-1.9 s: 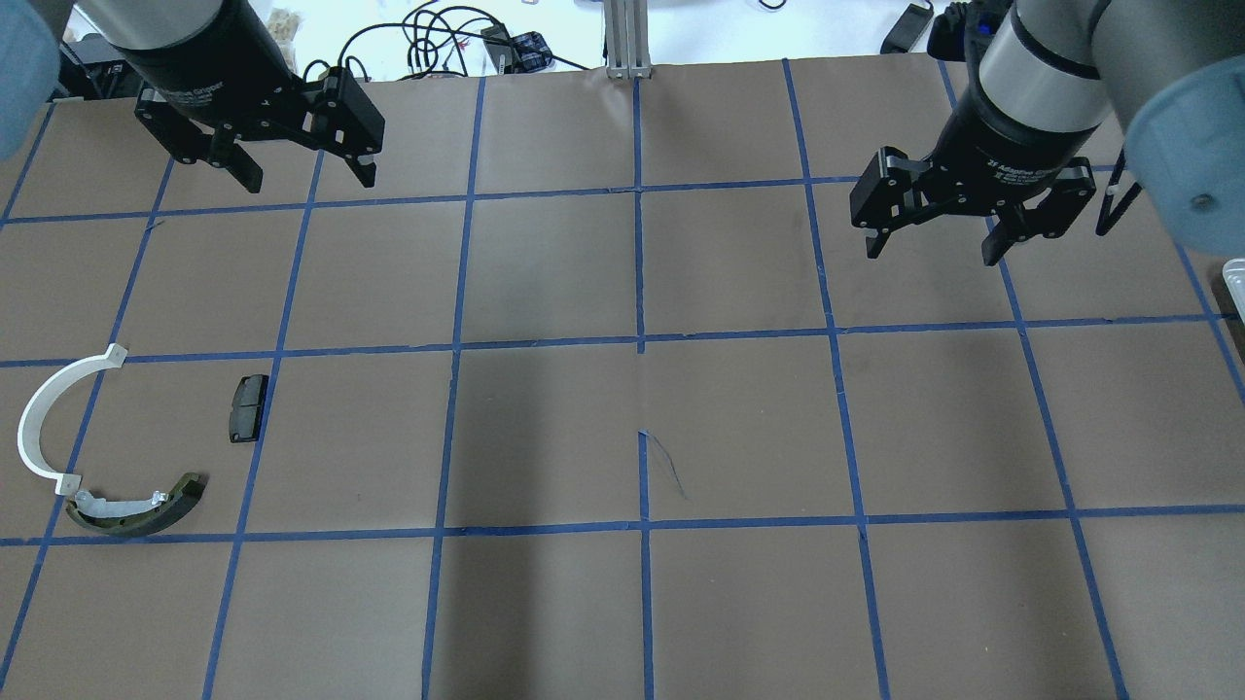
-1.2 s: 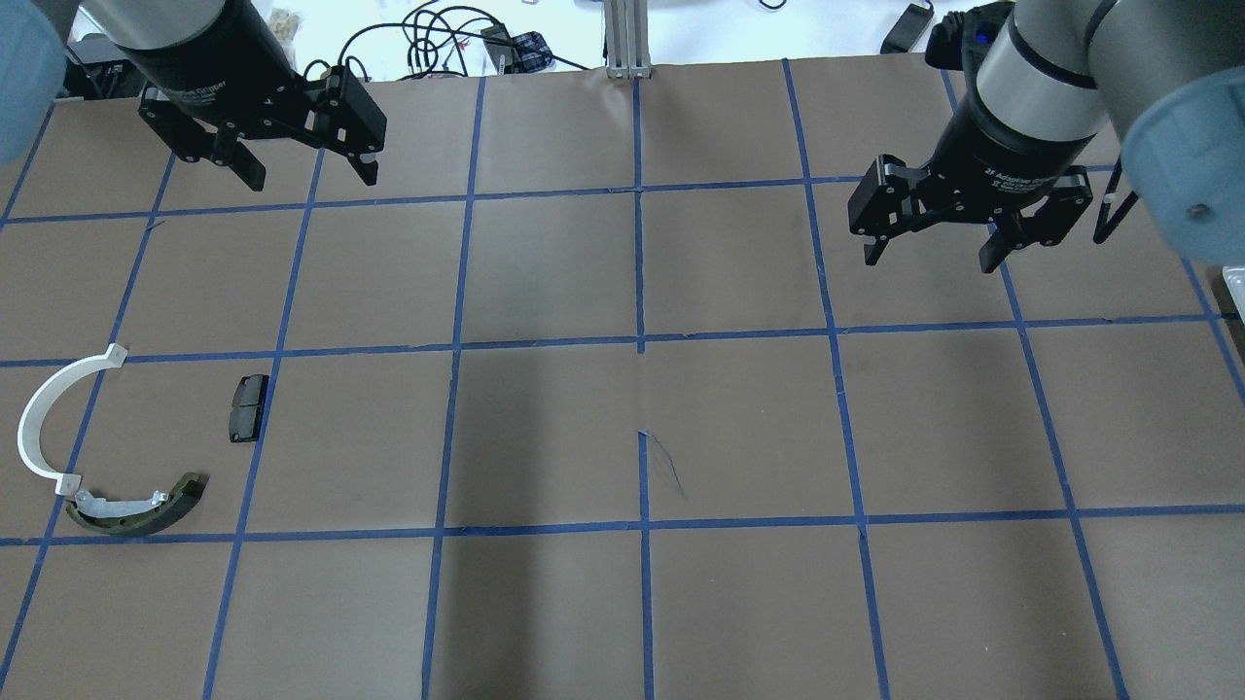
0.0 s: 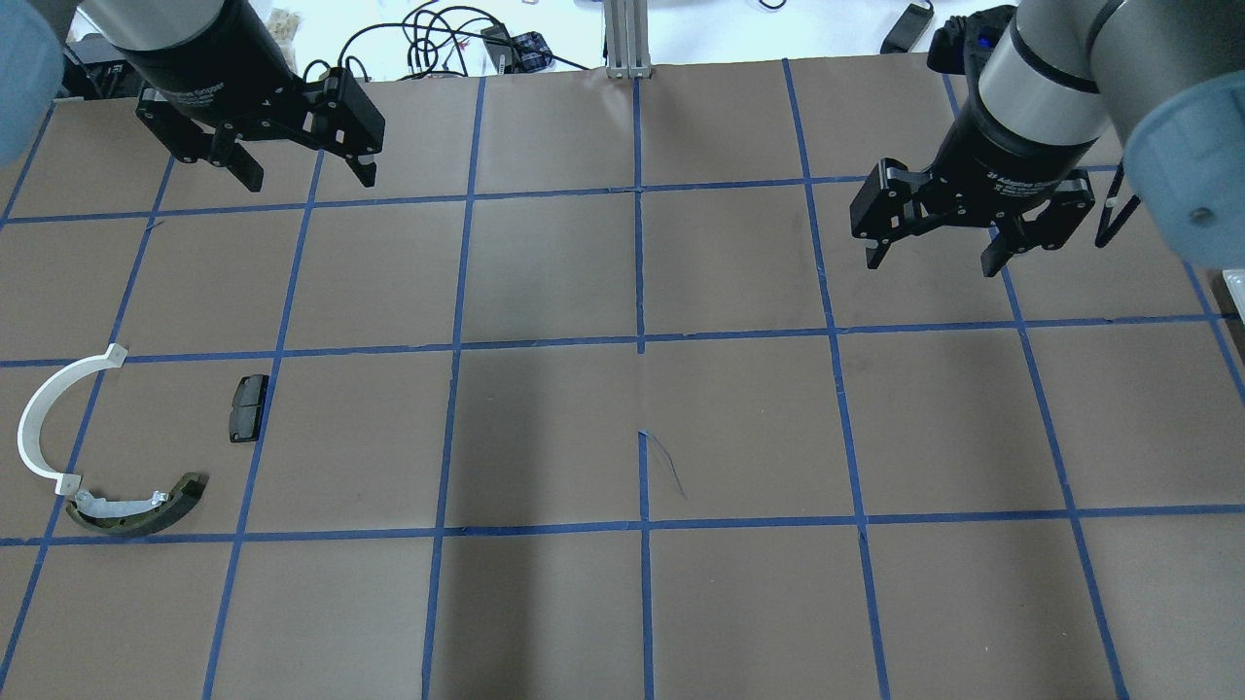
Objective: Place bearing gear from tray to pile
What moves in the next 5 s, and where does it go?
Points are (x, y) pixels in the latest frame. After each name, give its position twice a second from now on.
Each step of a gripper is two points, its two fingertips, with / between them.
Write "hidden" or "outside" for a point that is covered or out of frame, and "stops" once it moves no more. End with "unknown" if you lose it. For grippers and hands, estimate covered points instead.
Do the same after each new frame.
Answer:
robot's right gripper: (876, 260)/(984, 268) (878, 270)/(986, 278) (896, 266)/(1005, 274) (997, 254)/(1110, 257) (1174, 267)/outside outside outside outside outside outside outside

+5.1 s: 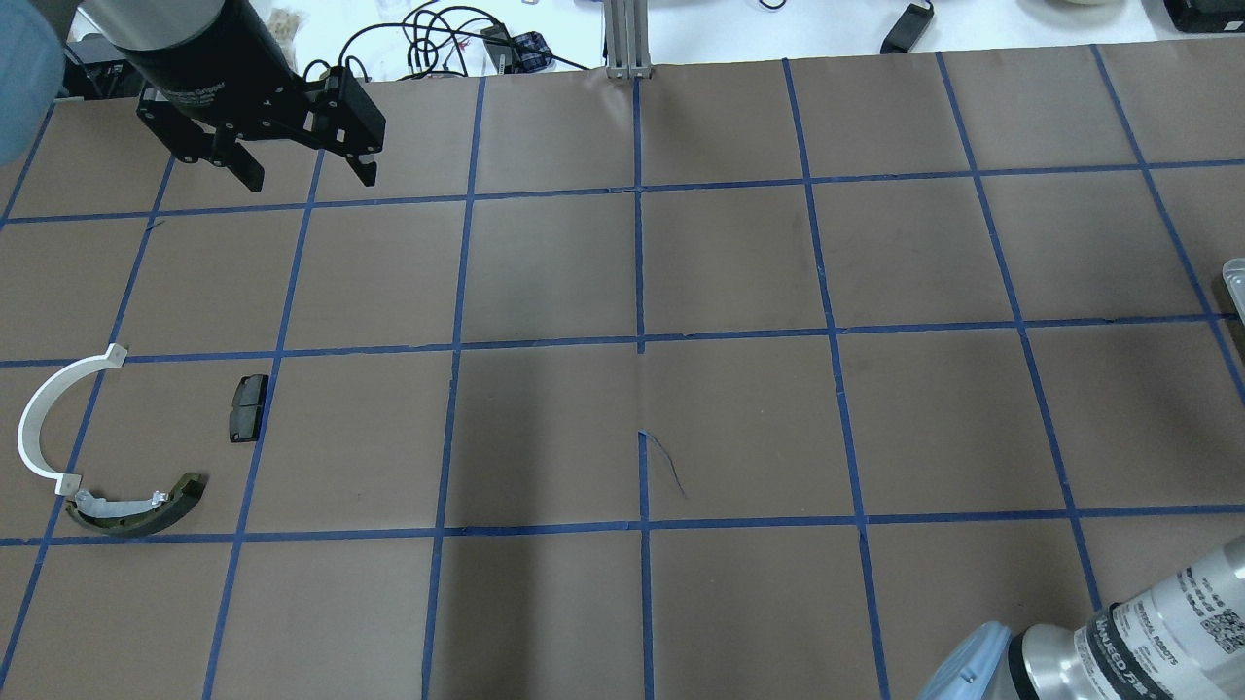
small black bearing gear: hidden hidden hidden hidden hidden (1113, 196) (936, 197) (798, 238) (692, 319) (653, 356) (643, 372)
robot's left gripper: (265, 182)/(369, 177) (265, 182)/(368, 177) (264, 182)/(368, 177) (264, 182)/(368, 177) (264, 182)/(367, 177) (263, 182)/(367, 176) (264, 182)/(367, 177) (263, 182)/(367, 177) (266, 180)/(369, 174) (290, 204)/(386, 198) (372, 265)/(458, 264)
robot's right gripper: outside outside outside outside outside (1121, 189)/(1143, 188) (922, 191)/(942, 191) (764, 247)/(783, 248) (680, 328)/(699, 329) (637, 361)/(656, 363) (636, 380)/(655, 382)

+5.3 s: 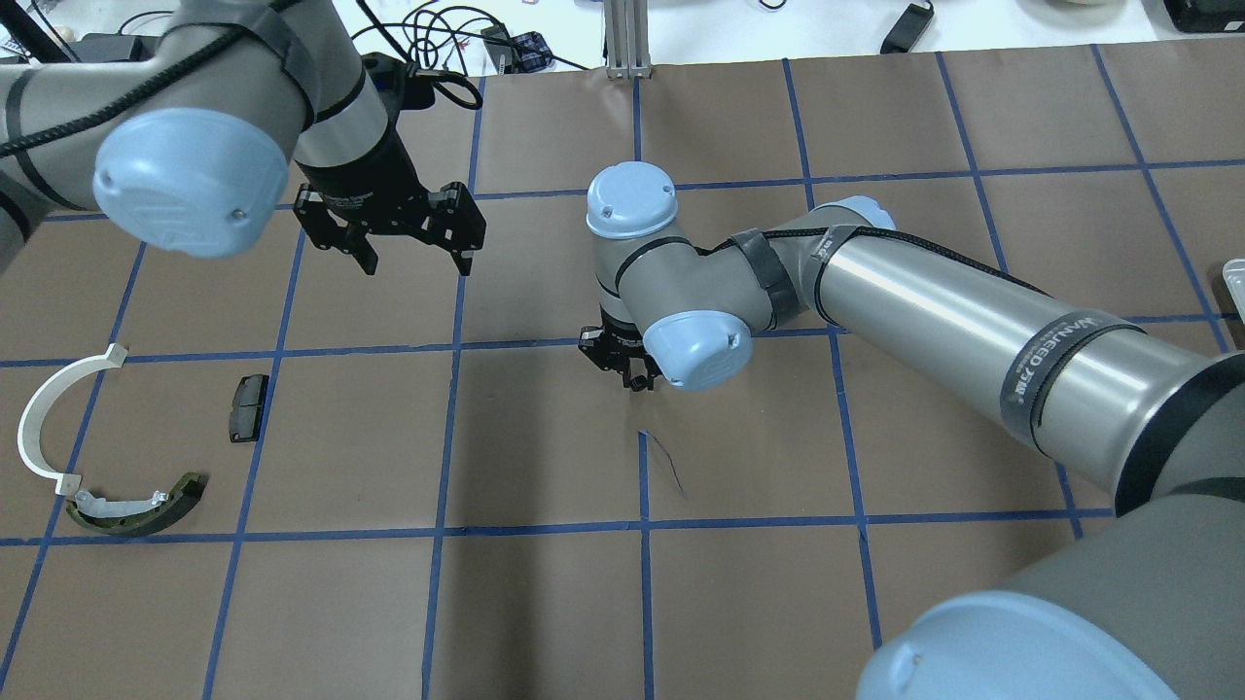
small black bearing gear: (638, 381) (638, 381) (638, 381) (638, 381) (638, 381) (638, 381) (639, 380) (546, 360) (383, 349) (265, 382) (187, 412)
robot's left gripper: (392, 278)/(477, 280) (402, 300)/(485, 299) (494, 337)/(571, 328) (613, 362)/(683, 348) (616, 375)/(683, 363) (613, 380)/(672, 370) (633, 376)/(651, 373) (560, 354)/(578, 350) (379, 347)/(396, 343) (206, 392)/(225, 391) (160, 419)/(179, 419)
robot's right gripper: (628, 372)/(667, 376) (683, 331)/(757, 335) (865, 270)/(947, 274) (1091, 266)/(1175, 261) outside outside outside outside outside outside outside

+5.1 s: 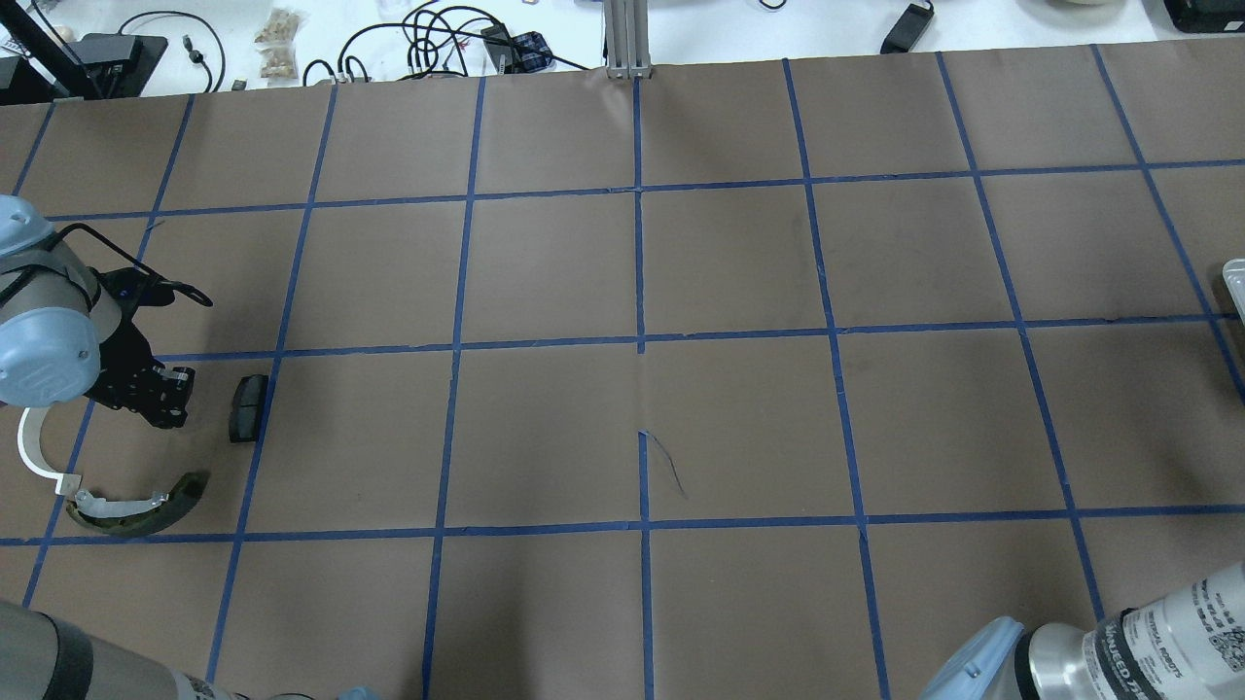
small black bearing gear: (167, 420) (177, 442) stops
robot's left gripper: (159, 420)/(178, 420) (133, 410)/(194, 411) (162, 385)/(233, 386) (256, 343)/(330, 337) (340, 237)/(426, 233) (324, 178)/(421, 176) stops
robot's right gripper: outside outside outside outside outside outside outside outside outside (1033, 276)/(1035, 269) (827, 291)/(832, 284)

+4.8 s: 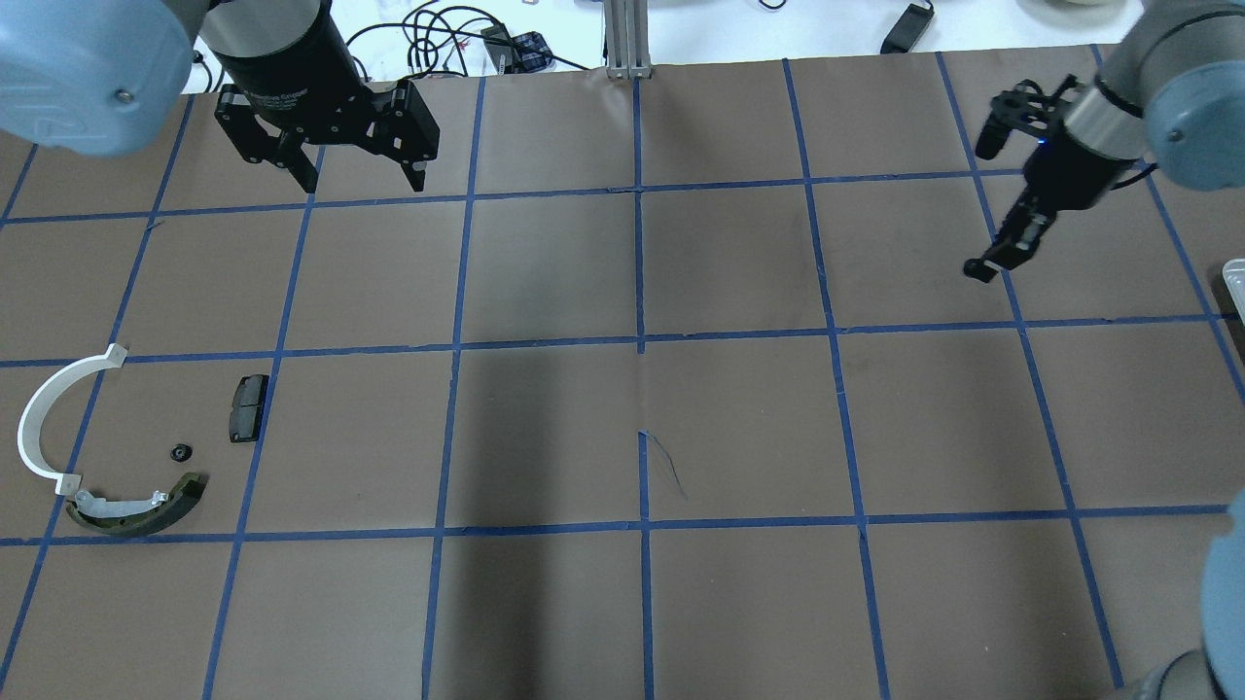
small black bearing gear: (977, 270) (723, 326) (644, 373) (614, 403) (603, 396) (601, 392) (601, 391) (601, 391) (601, 391) (601, 391) (602, 379)
robot's left gripper: (318, 185)/(416, 183) (322, 186)/(419, 184) (323, 187)/(420, 185) (325, 189)/(422, 186) (337, 209)/(432, 206) (367, 230)/(460, 227) (502, 304)/(583, 292) (557, 379)/(628, 367) (570, 391)/(637, 380) (597, 393)/(618, 390) (596, 382)/(614, 380)
robot's right gripper: (881, 281)/(886, 274) (723, 329)/(730, 323) (652, 381)/(660, 374) (638, 402)/(645, 396) (619, 407)/(646, 384) (673, 365)/(729, 327) (839, 286)/(916, 273) (979, 230)/(1082, 243) (959, 215)/(1074, 238) (909, 238)/(1022, 261) (900, 255)/(1011, 277)

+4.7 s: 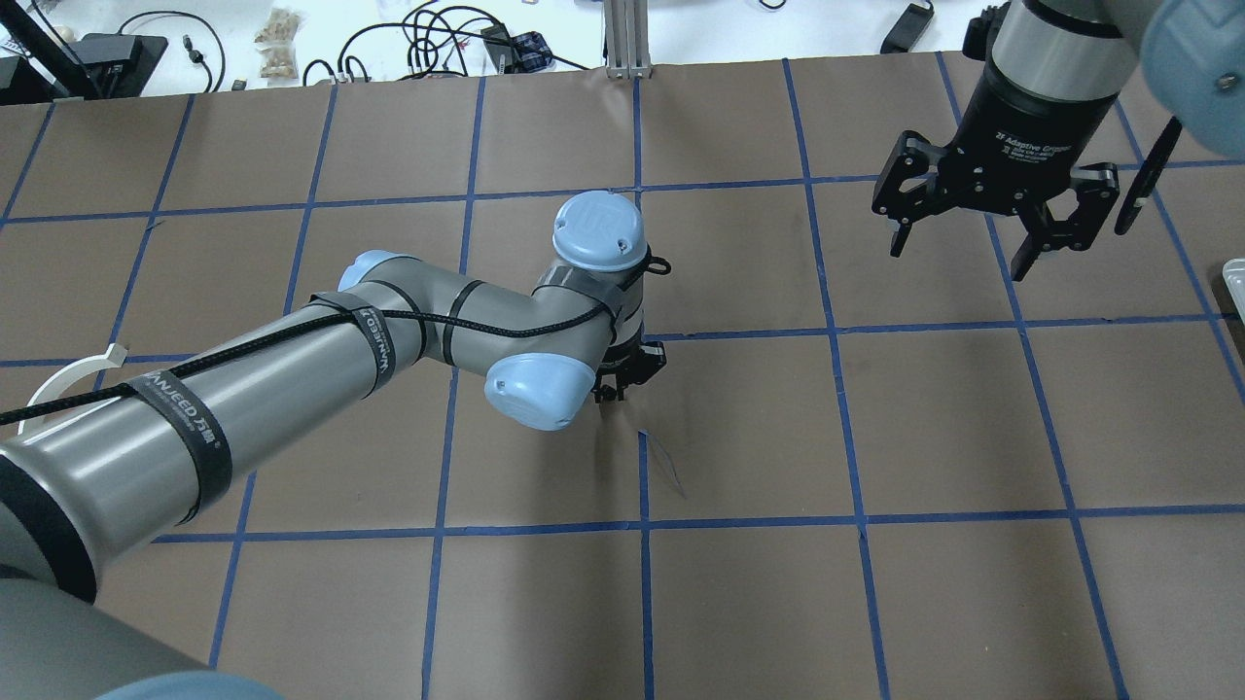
small black bearing gear: (601, 391) (575, 362) (410, 303) (238, 328) (160, 355) (158, 383) (175, 406) stops
robot's left gripper: (598, 393)/(616, 391) (577, 361)/(596, 358) (401, 305)/(421, 302) (209, 328)/(228, 327) (147, 363)/(165, 363) (115, 371)/(162, 371) (91, 340)/(168, 340) (161, 210)/(253, 202) (216, 154)/(319, 148) (270, 203)/(374, 199) (271, 227)/(375, 218)
robot's right gripper: (902, 250)/(1014, 272) (901, 255)/(1012, 278) (902, 263)/(1014, 287) (908, 261)/(1023, 283) (908, 263)/(1024, 286) (902, 276)/(1017, 299) (903, 279)/(1018, 302) (905, 276)/(1021, 299) stops

